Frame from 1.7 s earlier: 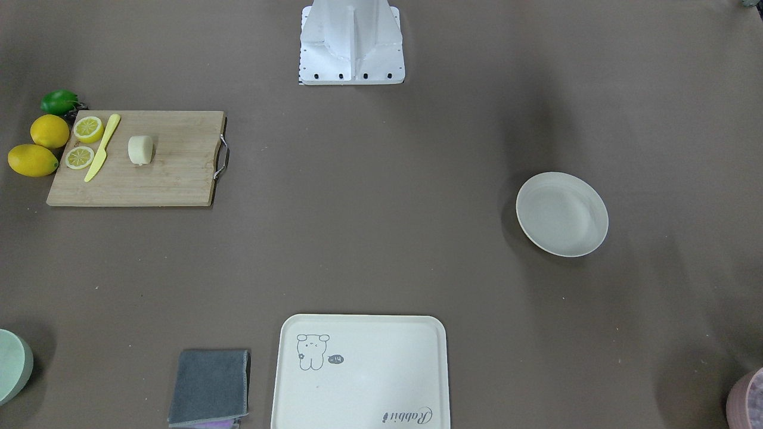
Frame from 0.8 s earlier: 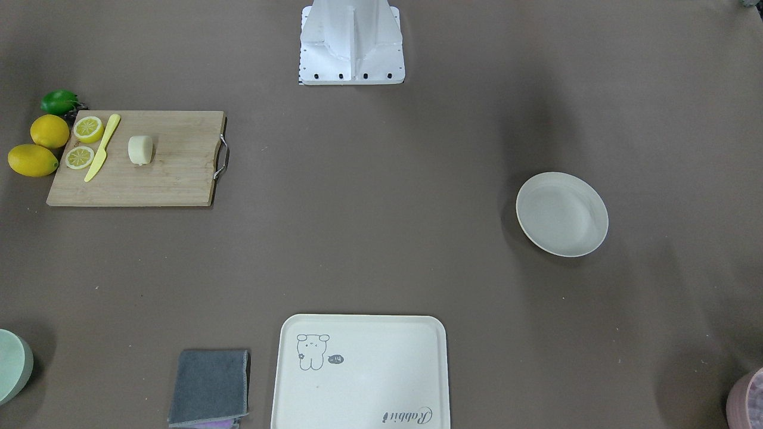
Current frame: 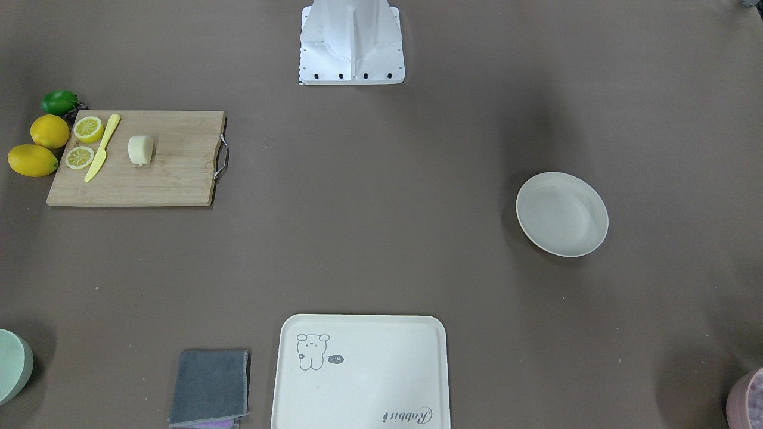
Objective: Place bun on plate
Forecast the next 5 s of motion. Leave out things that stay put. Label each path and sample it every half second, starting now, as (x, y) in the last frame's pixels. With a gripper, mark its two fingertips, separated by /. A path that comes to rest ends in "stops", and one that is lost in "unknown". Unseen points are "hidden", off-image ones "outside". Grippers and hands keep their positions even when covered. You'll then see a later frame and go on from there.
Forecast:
round white plate: (561, 214) (561, 214) (561, 214) (561, 214) (561, 214) (561, 214) (551, 211) (491, 212) (437, 208) (393, 192) (366, 183)
robot's left gripper: outside outside (743, 194)/(699, 183) (675, 209)/(636, 201) (632, 220)/(599, 212) (612, 219)/(592, 214) (597, 215)/(595, 214) (563, 212)/(562, 212) (465, 207)/(464, 207) (417, 185)/(416, 185) (415, 180)/(408, 179)

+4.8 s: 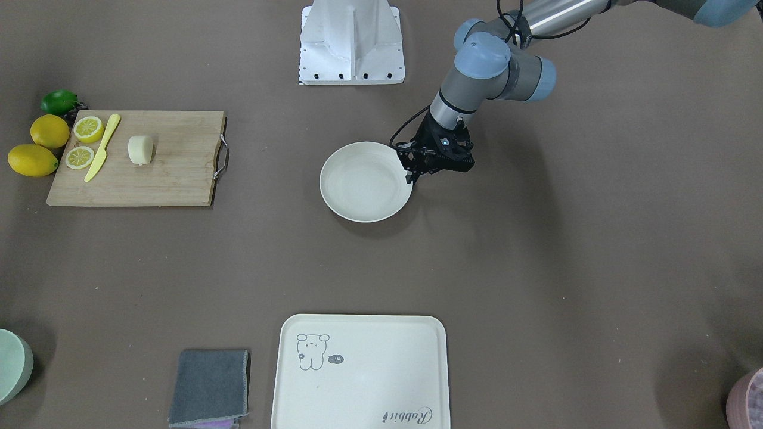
white steamed bun: (141, 149) (141, 149) (141, 149) (141, 149) (141, 149) (141, 149) (182, 160) (229, 172) (320, 177) (353, 178) (366, 179)
robot's left gripper: (413, 182)/(412, 181) (434, 181)/(408, 176) (528, 200)/(489, 195) (670, 204)/(627, 196) (716, 197)/(671, 189) (719, 197)/(673, 189) (719, 197)/(674, 190) (719, 196)/(674, 189) stops
robot's right gripper: outside outside (50, 180)/outside (133, 175)/(86, 177) (153, 155)/(111, 157) (161, 149)/(124, 150) (159, 153)/(146, 153) (232, 172)/(217, 172) (328, 177)/(314, 177) (373, 173)/(357, 174) (382, 170)/(346, 172)

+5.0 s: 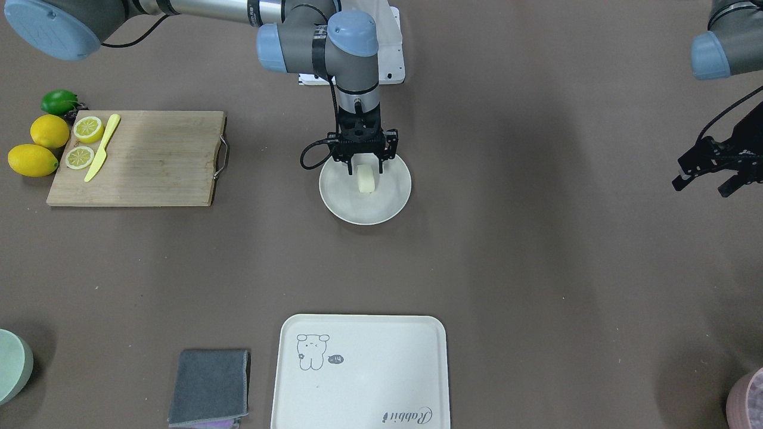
robot's left gripper: (722, 193)/(679, 187) outside/(748, 168) outside outside stops
robot's right gripper: (382, 170)/(347, 172) (352, 193)/(310, 196) (248, 211)/(198, 216) (68, 198)/(9, 206) outside outside outside stops

